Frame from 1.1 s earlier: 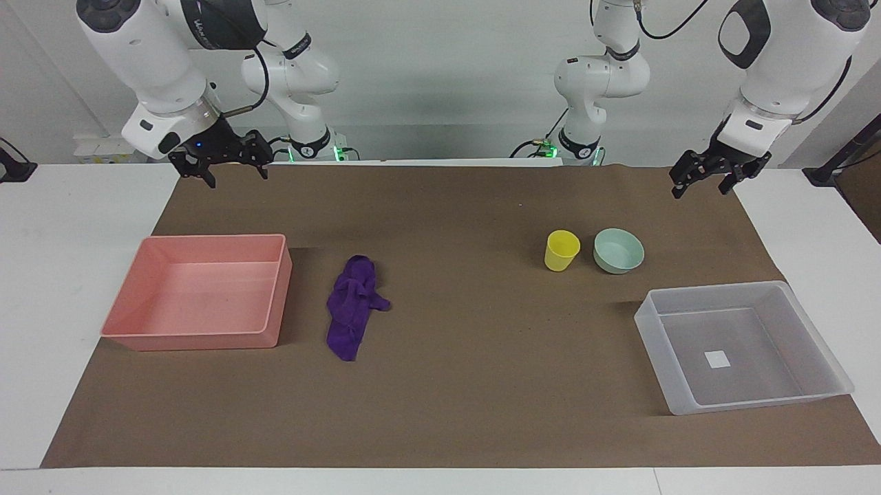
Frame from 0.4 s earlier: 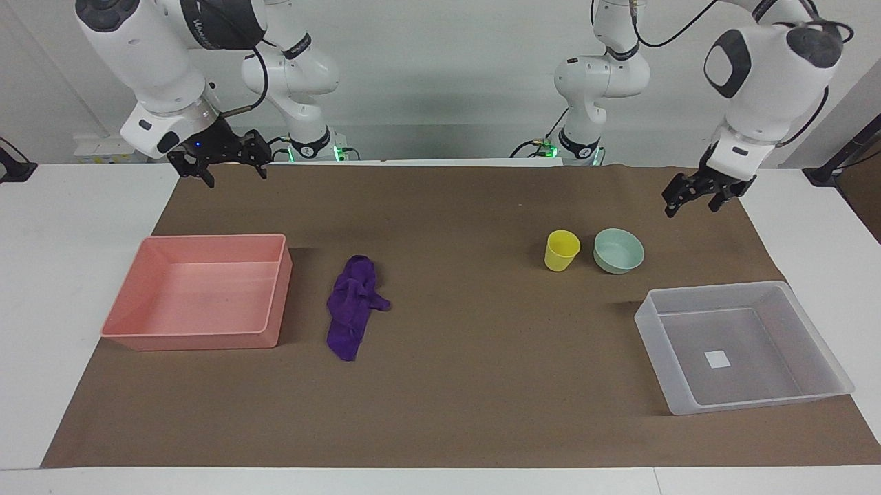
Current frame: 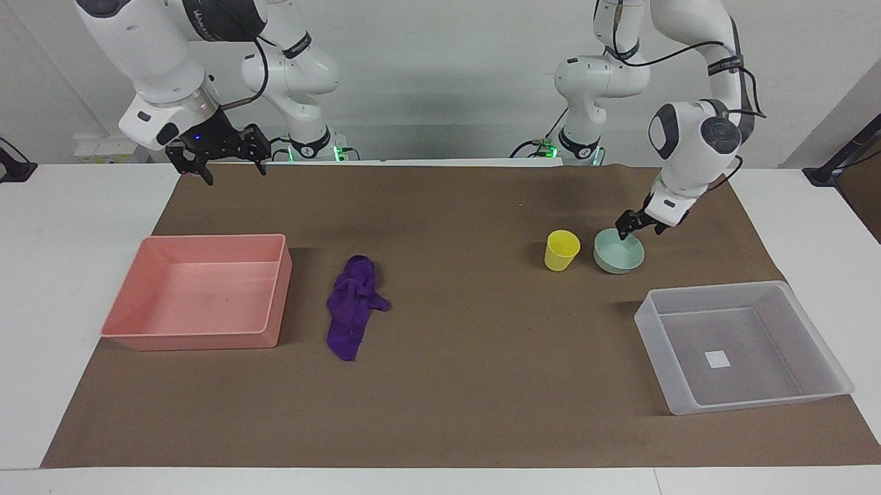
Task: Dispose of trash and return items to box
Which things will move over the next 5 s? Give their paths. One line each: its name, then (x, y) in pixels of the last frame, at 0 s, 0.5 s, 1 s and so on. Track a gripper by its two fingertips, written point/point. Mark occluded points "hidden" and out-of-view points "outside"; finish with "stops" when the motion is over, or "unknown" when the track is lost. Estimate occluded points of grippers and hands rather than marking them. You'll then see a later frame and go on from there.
purple cloth: (354, 305) (354, 305) (354, 305) (354, 309) (353, 307) (315, 281) (249, 269) (228, 277) (234, 290) stops
pale green bowl: (618, 250) (618, 250) (609, 245) (681, 260) (712, 319) (699, 341) stops
robot's left gripper: (623, 238)/(656, 232) (613, 250)/(627, 247) (626, 246)/(630, 245) (697, 238)/(699, 237) (738, 314)/(739, 313) (709, 336)/(712, 335) (715, 301)/(743, 288) (605, 251)/(639, 239) (575, 240)/(607, 230) (568, 244)/(588, 238) (577, 245)/(578, 244)
robot's right gripper: (214, 181)/(262, 172) (288, 242)/(332, 232) (332, 289)/(370, 280) (348, 304)/(372, 298) (356, 300)/(360, 298) (320, 264)/(325, 263) (253, 253)/(258, 253) (224, 264)/(229, 264) (223, 277)/(245, 275) (216, 265)/(258, 258) (224, 230)/(270, 221)

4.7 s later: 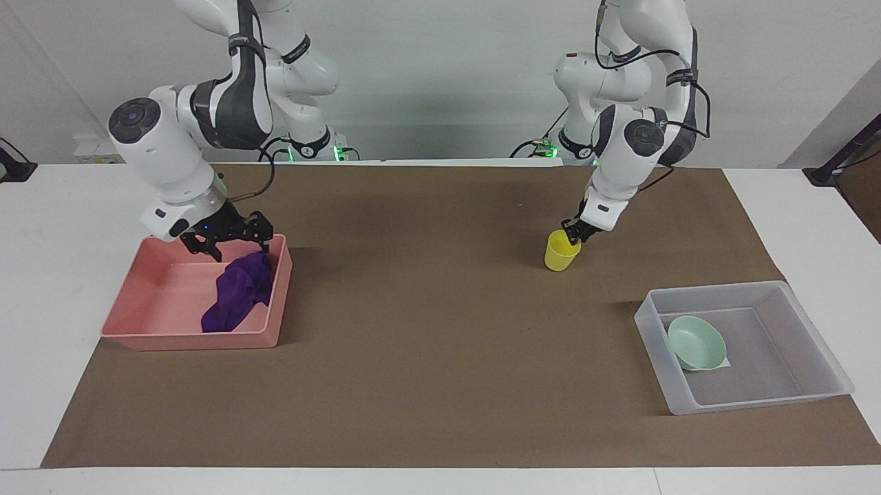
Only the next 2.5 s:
yellow cup: (562, 250) (568, 255) (650, 280) (691, 313) (706, 333) (703, 336)
robot's left gripper: (572, 244)/(583, 241) (581, 248)/(582, 247) (661, 266)/(662, 265) (728, 300)/(728, 300) (713, 320)/(715, 318) (708, 302)/(729, 289)
robot's right gripper: (223, 258)/(266, 249) (220, 211)/(267, 202) (210, 170)/(259, 163) (214, 170)/(263, 163) (216, 178)/(264, 171) (214, 177)/(263, 170)

